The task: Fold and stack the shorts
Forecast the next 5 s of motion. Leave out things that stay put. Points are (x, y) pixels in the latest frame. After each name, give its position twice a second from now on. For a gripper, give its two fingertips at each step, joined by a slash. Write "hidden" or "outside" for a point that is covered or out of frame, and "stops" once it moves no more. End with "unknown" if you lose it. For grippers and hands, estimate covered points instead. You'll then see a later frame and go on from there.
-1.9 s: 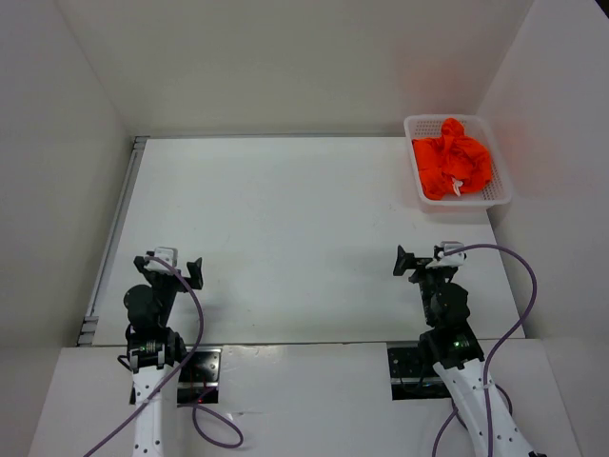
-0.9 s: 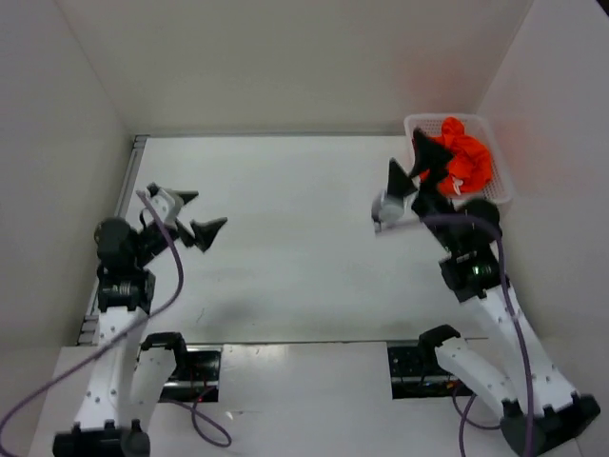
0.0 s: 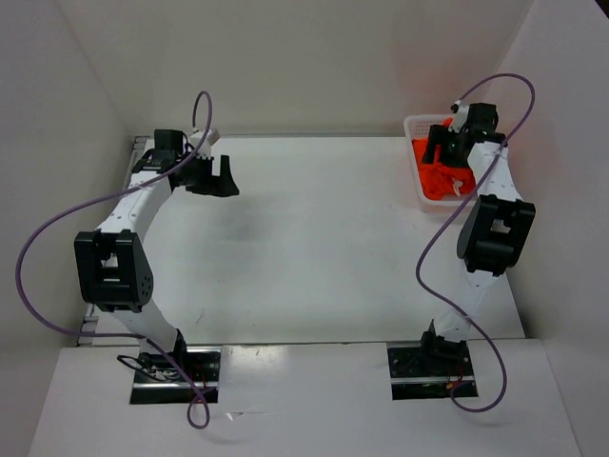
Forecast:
orange shorts: (452, 162) (452, 164) (453, 156) (421, 124) (365, 140) (334, 196) (316, 228) (317, 228) (320, 205) (300, 189) (305, 205)
robot's left gripper: (215, 188)/(238, 192) (213, 191)/(236, 195) (211, 190)/(235, 194) (202, 181)/(228, 187) (182, 183)/(211, 188) (207, 227)/(233, 233) (240, 214)/(261, 220) (271, 219)/(271, 219) (226, 124)/(226, 124) (210, 224)/(232, 231) (223, 232)/(239, 236)
robot's right gripper: (423, 161)/(445, 165) (426, 177)/(430, 178) (449, 136)/(449, 136) outside outside (351, 167)/(351, 167) (374, 204)/(374, 204) (375, 202)/(375, 202) (378, 98)/(378, 98) (369, 176)/(369, 176) (374, 216)/(374, 216)

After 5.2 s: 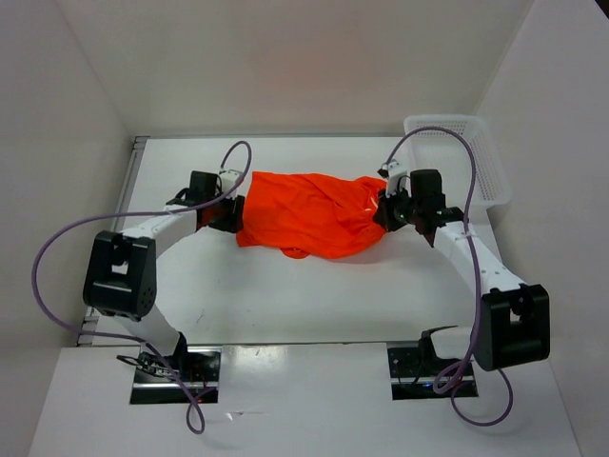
orange shorts: (308, 213) (308, 213) (315, 200) (288, 120) (256, 112) (257, 131) (270, 173) (300, 190) (297, 186) (284, 187) (278, 197)
robot's left gripper: (227, 222)/(243, 226) (239, 223)/(243, 224) (240, 193)/(240, 193) (132, 68)/(132, 68) (77, 65)/(77, 65) (22, 14)/(22, 14) (139, 95)/(139, 95) (190, 133)/(190, 133) (177, 129)/(177, 129) (92, 110)/(92, 110) (117, 101)/(117, 101)
robot's right gripper: (374, 218)/(374, 218) (373, 215)/(373, 215) (370, 162)/(370, 162) (374, 37)/(374, 37) (368, 47)/(368, 47) (404, 40)/(404, 40) (350, 93)/(350, 93) (346, 127)/(346, 127) (354, 123)/(354, 123) (397, 104)/(397, 104) (373, 114)/(373, 114)

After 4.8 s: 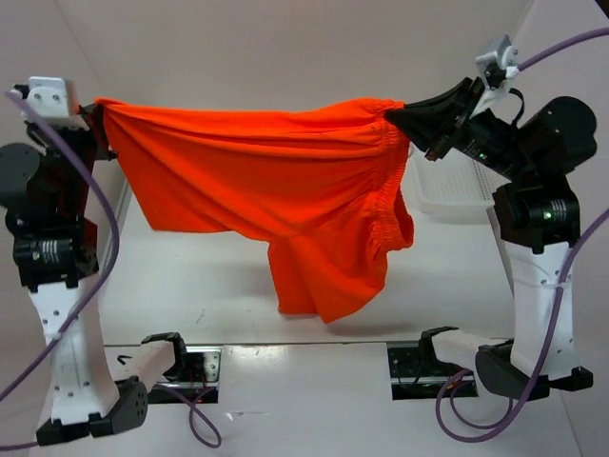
orange shorts: (276, 189) (283, 215) (287, 214) (291, 215) (292, 215) (292, 215) (289, 205) (288, 199) stops
robot's left gripper: (100, 102)/(100, 102) (174, 146)/(174, 146) (191, 164)/(191, 164) (201, 151)/(226, 155) (243, 236)/(259, 242) (259, 243)/(266, 246) (253, 202)/(253, 202) (291, 227)/(306, 237) (262, 201)/(277, 208) (274, 213)/(286, 219) (278, 215)/(278, 215)
robot's right gripper: (386, 108)/(386, 108) (344, 151)/(344, 151) (340, 148)/(340, 148) (345, 131)/(370, 132) (362, 179)/(385, 174) (360, 200)/(381, 196) (369, 208)/(369, 208) (361, 209)/(361, 209) stops

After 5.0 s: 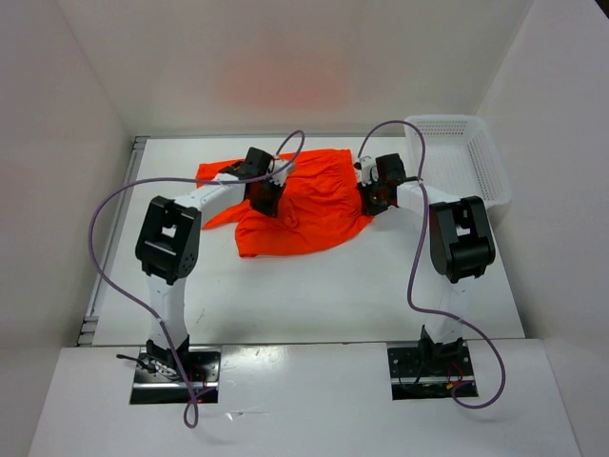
robot's left gripper: (276, 215)/(276, 215) (226, 194)/(235, 196) (220, 227)/(238, 233) (227, 253)/(248, 261) (241, 238)/(241, 238) (256, 235)/(265, 241) (250, 237)/(251, 237) (218, 248)/(223, 247) (233, 236)/(245, 238) (240, 227)/(240, 227) (285, 237)/(287, 238)

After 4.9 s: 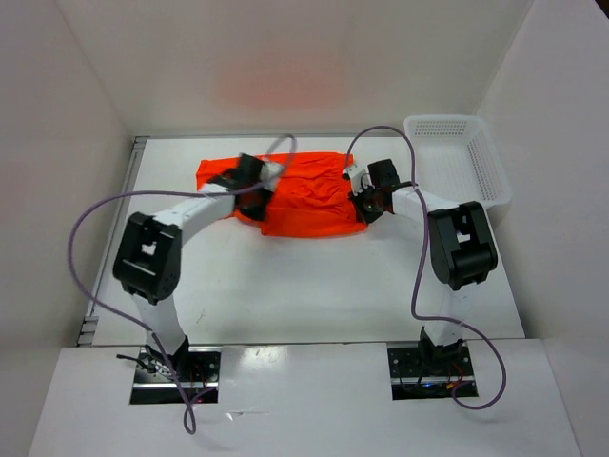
orange shorts: (283, 193) (282, 199) (282, 199) (282, 199) (282, 198) (279, 200) (279, 201) (279, 201) (279, 203) (280, 197) (273, 203)
robot's left gripper: (263, 218)/(263, 218) (279, 237)/(291, 246) (263, 245)/(270, 250) (226, 231)/(238, 234) (233, 240)/(233, 240) (191, 199)/(209, 201) (241, 241)/(251, 246) (227, 237)/(239, 242) (233, 253)/(248, 258) (215, 238)/(215, 238) (212, 249)/(221, 253)

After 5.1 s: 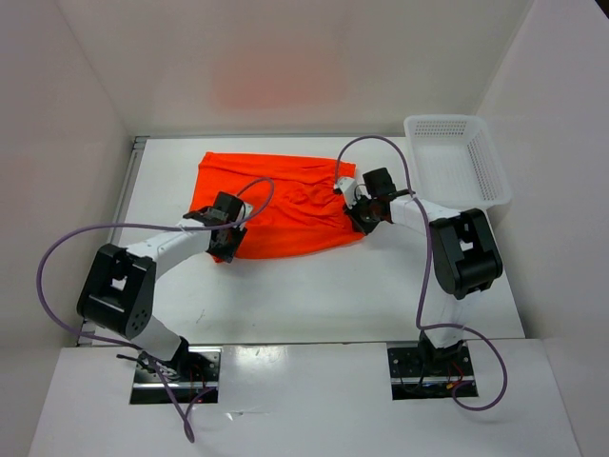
orange shorts: (272, 205) (275, 207) (281, 210) (287, 214) (294, 220) (294, 219) (292, 212) (280, 217) (279, 230) stops
robot's left gripper: (213, 251)/(226, 257) (201, 257)/(221, 265) (194, 243)/(194, 243) (192, 252)/(208, 256) (217, 264)/(237, 269) (239, 266)/(243, 267) (206, 238)/(206, 238) (197, 271)/(197, 271) (199, 291)/(212, 299) (183, 251)/(194, 252) (203, 251)/(213, 253)
robot's right gripper: (355, 229)/(355, 229) (357, 229)/(357, 229) (365, 239)/(365, 239) (373, 246)/(373, 246) (378, 254)/(378, 254) (379, 254)/(379, 254) (368, 246)/(368, 246) (357, 250)/(357, 250) (365, 259)/(365, 259) (370, 263)/(370, 263) (370, 263)/(370, 263)

